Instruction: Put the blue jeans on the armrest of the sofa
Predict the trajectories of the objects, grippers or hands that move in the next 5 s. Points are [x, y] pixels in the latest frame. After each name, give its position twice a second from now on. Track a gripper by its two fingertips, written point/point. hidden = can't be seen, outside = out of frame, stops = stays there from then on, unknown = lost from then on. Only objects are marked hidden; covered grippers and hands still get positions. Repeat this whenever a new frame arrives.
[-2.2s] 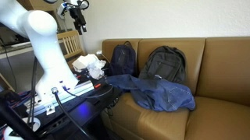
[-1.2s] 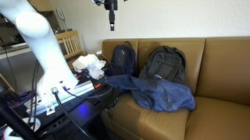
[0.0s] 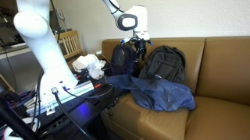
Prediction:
blue jeans: [155, 93] [155, 93] [155, 93] [155, 93] [156, 93] [156, 93] [157, 91] [157, 85] [153, 76] [146, 69] [136, 64]
gripper: [138, 65]/[143, 60] [140, 64]/[146, 60] [152, 77]/[159, 72] [156, 79]/[163, 73] [156, 85]/[163, 80] [157, 88]/[163, 84] [160, 87]/[162, 86] [164, 74]/[166, 73] [156, 58]/[158, 56] [152, 53]/[153, 51] [133, 43]/[133, 41]

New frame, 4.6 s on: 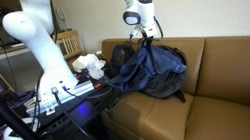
blue jeans: [145, 68] [133, 63] [124, 62] [112, 60] [105, 60] [96, 60] [86, 49] [84, 41] [88, 51] [90, 60] [90, 61]
gripper: [149, 50]/[150, 49] [129, 42]/[129, 40] [122, 43]/[122, 42] [102, 43]/[102, 42] [99, 43]/[98, 42] [87, 43]/[86, 42] [76, 24]/[75, 23] [73, 10]/[71, 9] [81, 28]/[80, 27] [83, 44]/[82, 43] [81, 47]/[81, 46]

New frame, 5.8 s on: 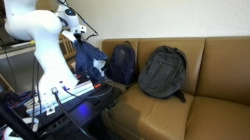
blue jeans: [89, 61] [89, 61] [88, 56] [88, 46] [89, 47] [92, 54] [95, 59] [96, 59] [93, 58] [94, 61] [96, 64]
gripper: [81, 45]/[80, 44] [83, 47]/[81, 46] [80, 40]/[79, 39] [76, 20]/[74, 20] [78, 15]/[76, 15] [83, 31]/[81, 31] [89, 44]/[87, 43] [92, 41]/[91, 41] [84, 42]/[82, 42] [86, 45]/[84, 44] [91, 46]/[87, 44]

